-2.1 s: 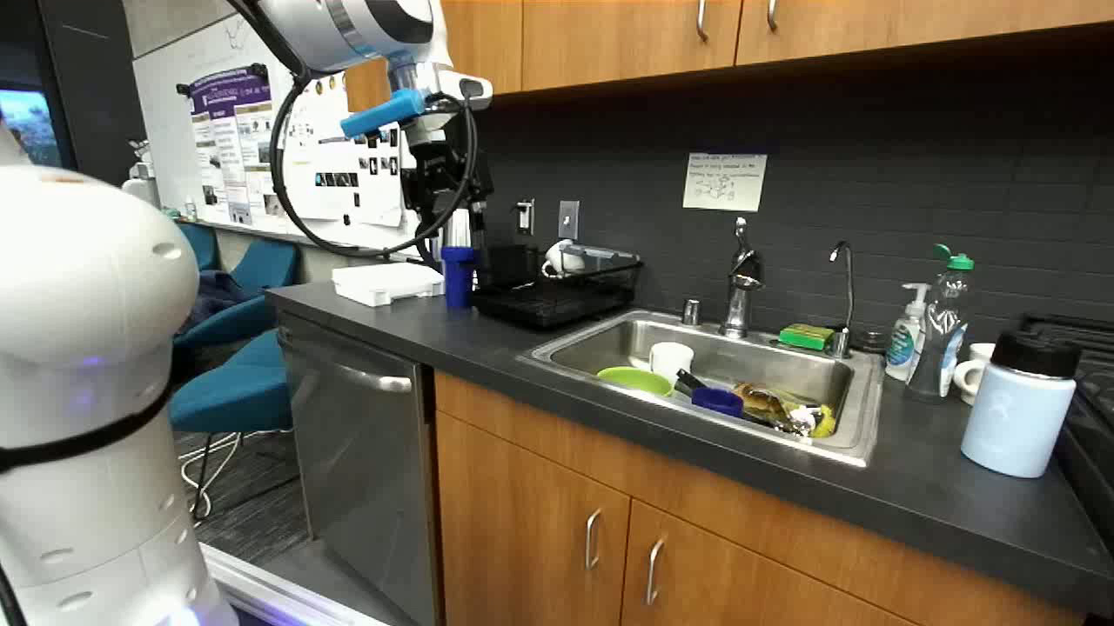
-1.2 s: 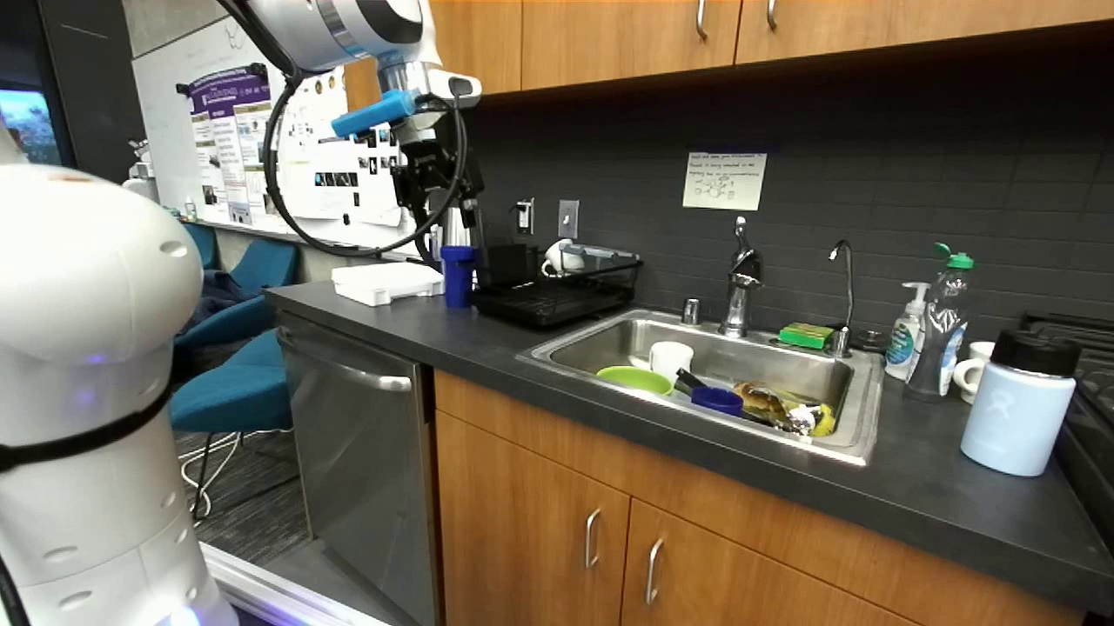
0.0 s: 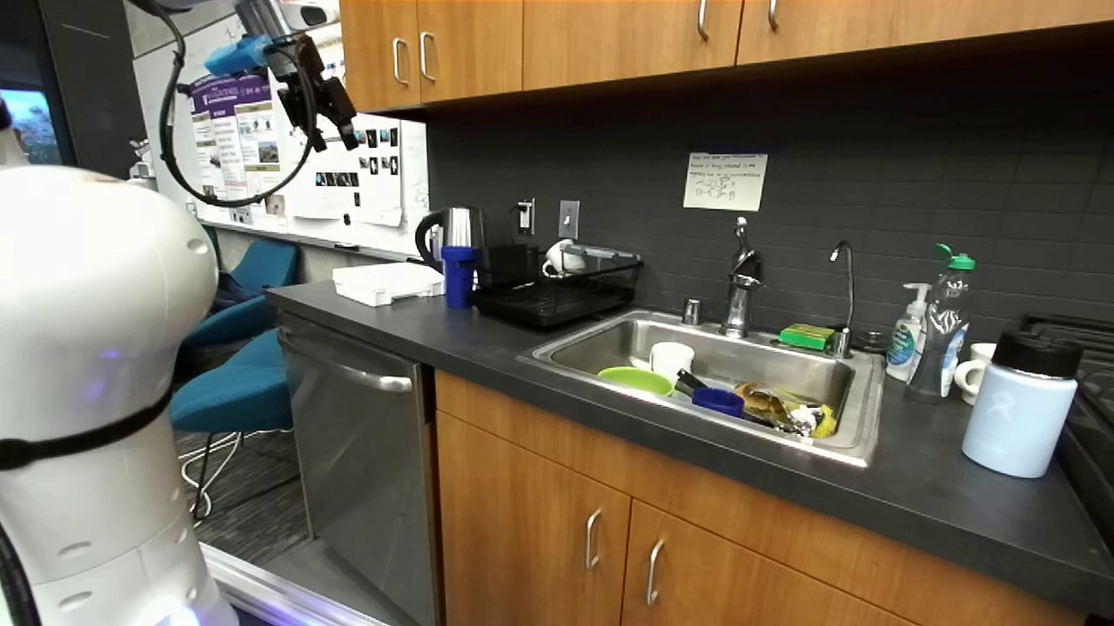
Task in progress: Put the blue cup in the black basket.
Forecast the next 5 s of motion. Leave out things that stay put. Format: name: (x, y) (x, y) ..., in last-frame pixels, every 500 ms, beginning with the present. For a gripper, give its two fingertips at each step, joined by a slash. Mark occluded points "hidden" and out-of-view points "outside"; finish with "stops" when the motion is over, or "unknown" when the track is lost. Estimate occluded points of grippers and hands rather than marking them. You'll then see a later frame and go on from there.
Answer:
gripper: (354, 154)/(325, 156) (325, 154)/(309, 160) (308, 166)/(304, 165) (306, 177)/(315, 172) (334, 199)/(349, 192) (366, 205)/(386, 198) (395, 207)/(417, 200) (396, 221)/(419, 214) (412, 231)/(434, 223) (422, 251)/(444, 243) (434, 253)/(455, 245)

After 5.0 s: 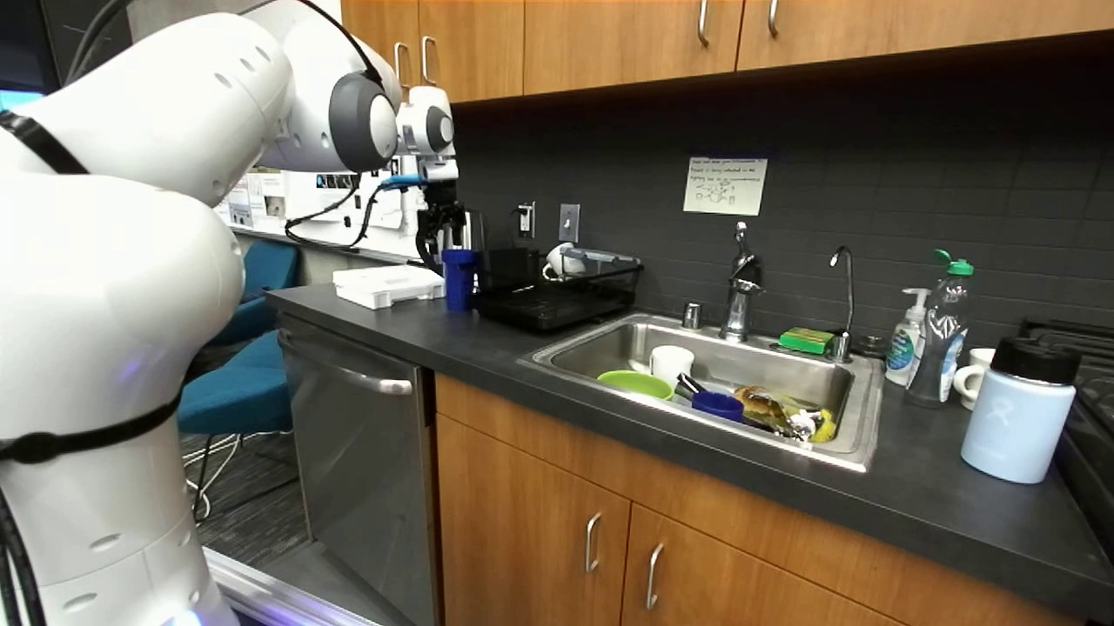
blue cup: (458, 278) (458, 278) (458, 278) (458, 278) (457, 278) (453, 273) (448, 268) (440, 242) (426, 190) (444, 150) (455, 141)
gripper: (434, 253)/(455, 245) (434, 253)/(455, 244) (434, 260)/(454, 252) (432, 269)/(451, 260) (435, 273)/(451, 266) (443, 273)/(448, 271) (443, 266)/(444, 265) (422, 238)/(423, 237) (409, 183)/(410, 181) (441, 143)/(442, 142) (456, 147)/(457, 145)

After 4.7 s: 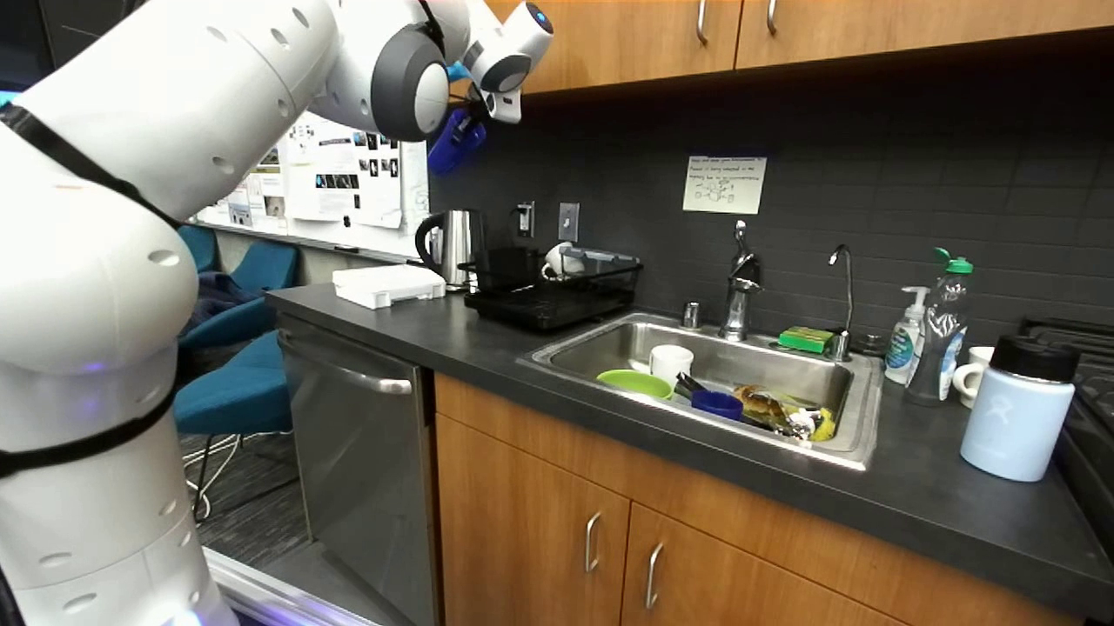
blue cup: (456, 141) (454, 141) (460, 158) (463, 183) (458, 216) (467, 230) (486, 241) (501, 252) (512, 265) (513, 276) (512, 279)
gripper: (452, 144)/(453, 142) (452, 148)/(453, 146) (453, 160)/(455, 159) (461, 199)/(463, 198) (451, 226)/(453, 224) (458, 237)/(460, 235) (479, 245)/(482, 244) (489, 244)/(491, 244) (505, 266)/(508, 266) (499, 272)/(503, 271) (477, 282)/(498, 276)

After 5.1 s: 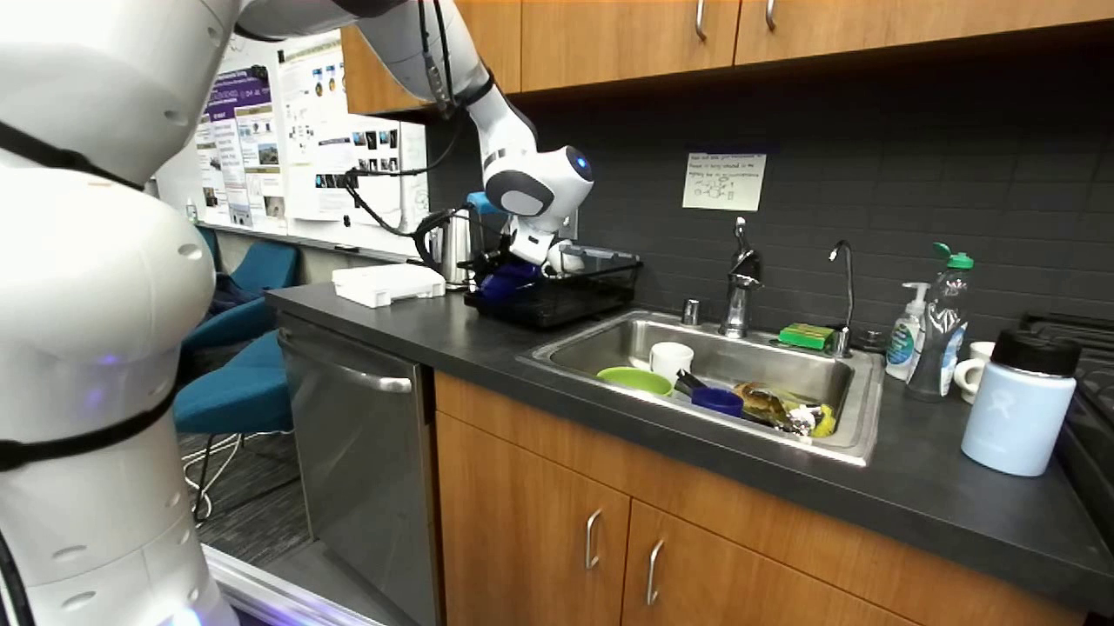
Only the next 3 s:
blue cup: (512, 280) (518, 283) (526, 283) (533, 282) stops
gripper: (474, 284)/(497, 276) (488, 290)/(516, 278) (528, 292)/(558, 278) (524, 279)/(552, 261) (505, 253)/(527, 230) (424, 261)/(441, 238) (379, 252)/(389, 230)

